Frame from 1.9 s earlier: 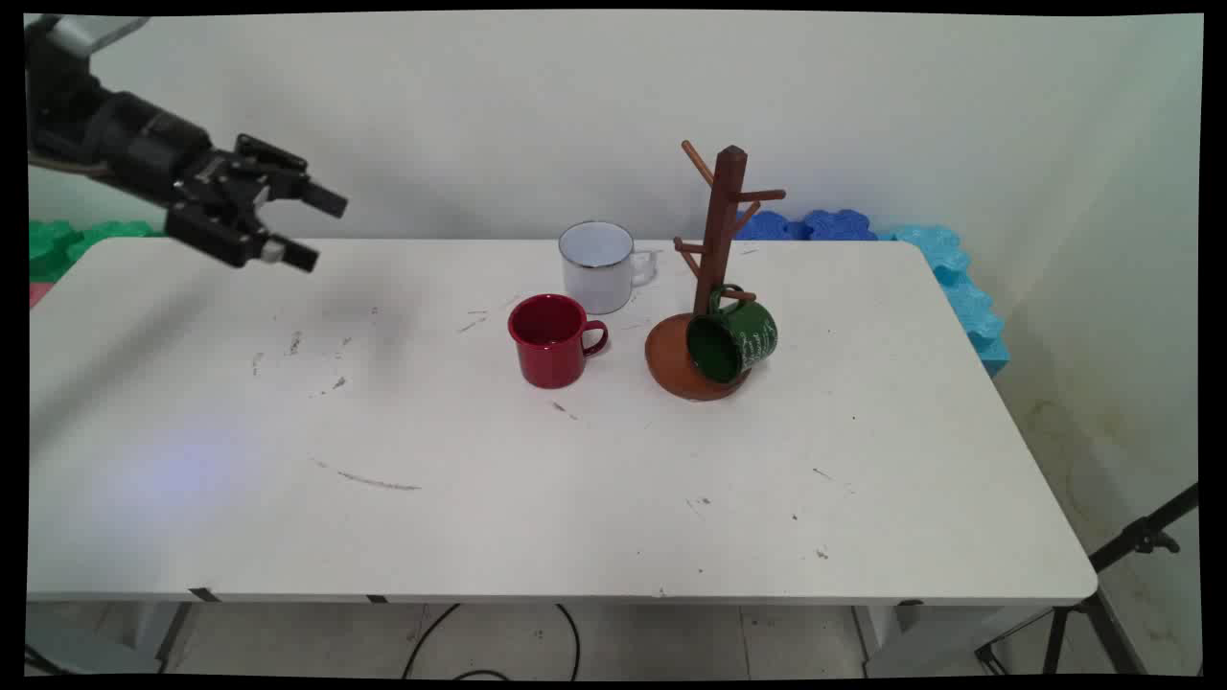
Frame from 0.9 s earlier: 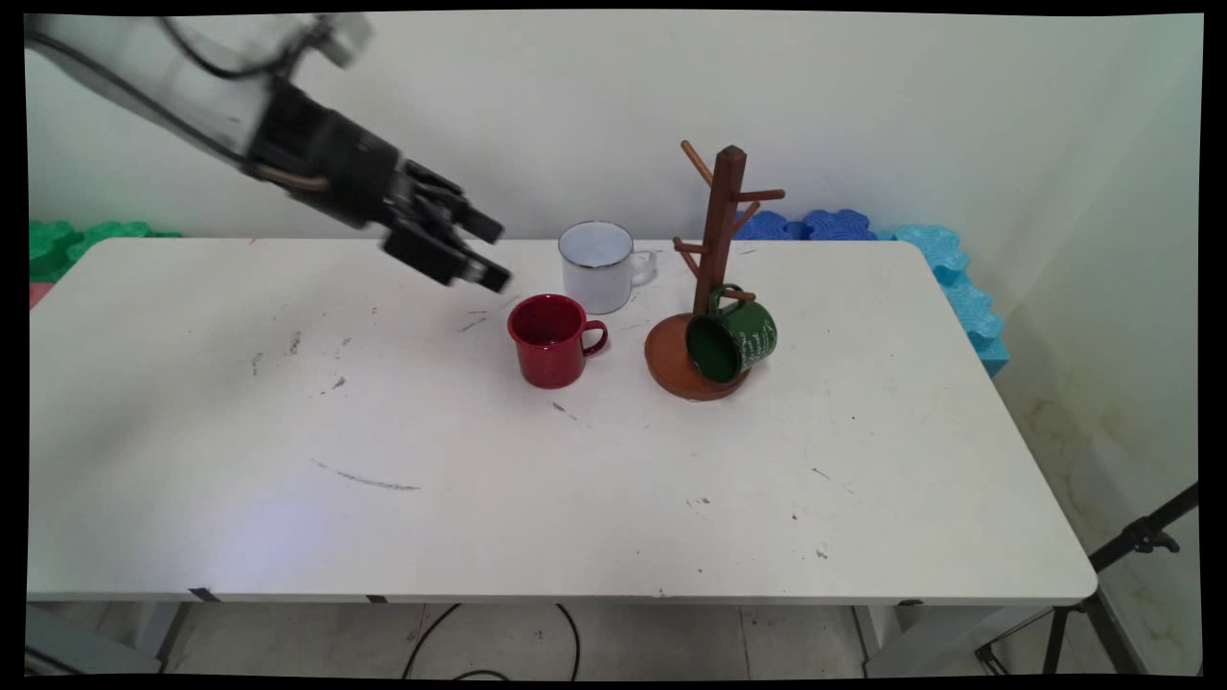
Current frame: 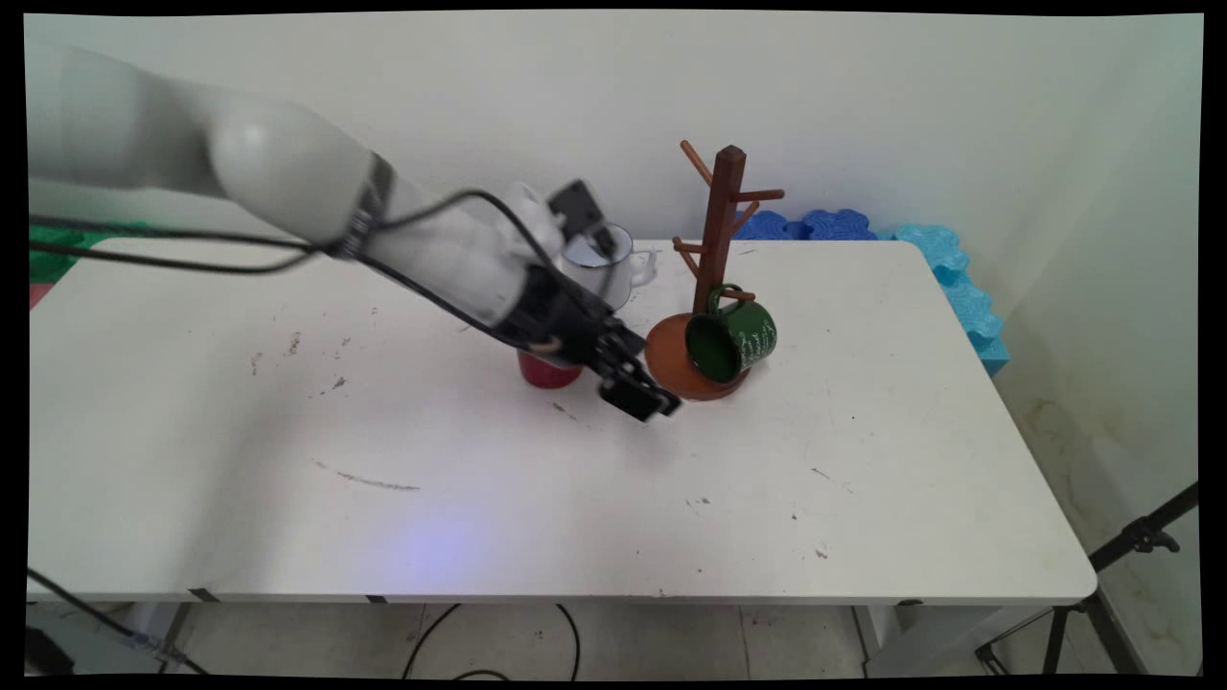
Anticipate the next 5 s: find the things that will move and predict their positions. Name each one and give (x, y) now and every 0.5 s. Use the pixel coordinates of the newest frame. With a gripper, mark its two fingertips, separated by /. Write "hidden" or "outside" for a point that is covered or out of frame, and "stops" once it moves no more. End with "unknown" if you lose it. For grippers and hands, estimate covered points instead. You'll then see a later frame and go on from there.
green mug: (732, 339) (732, 339) (732, 339) (732, 339) (732, 339) (732, 339) (732, 339) (736, 336) (744, 333) (756, 333) (768, 333)
black robot gripper: (675, 404)/(642, 345) (725, 413)/(688, 355) (754, 408)/(714, 355) (766, 396)/(724, 348) (768, 383)/(725, 340) (777, 378)/(733, 336) (776, 372)/(740, 339) (765, 363)/(748, 345) (765, 359)/(757, 348) (777, 361)/(768, 349) (789, 362)/(779, 350)

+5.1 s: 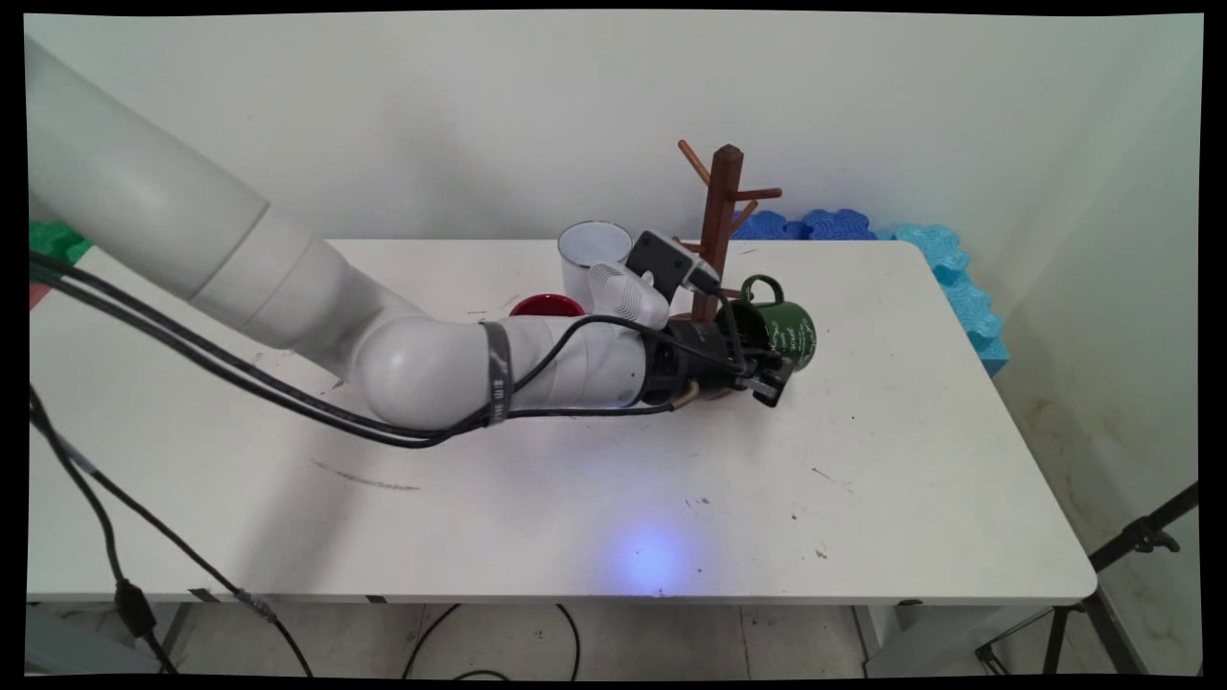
green mug: (771, 333) (740, 338) (710, 342) (653, 360) (593, 380) (556, 397) (547, 411) (545, 422) (546, 427) stops
black robot gripper: (792, 362)/(782, 351) (757, 370)/(749, 358) (722, 378)/(716, 365) (658, 397)/(656, 384) (589, 418)/(592, 405) (545, 433)/(550, 419) (533, 447)/(539, 434) (532, 456)/(537, 442) (533, 460)/(539, 447) stops

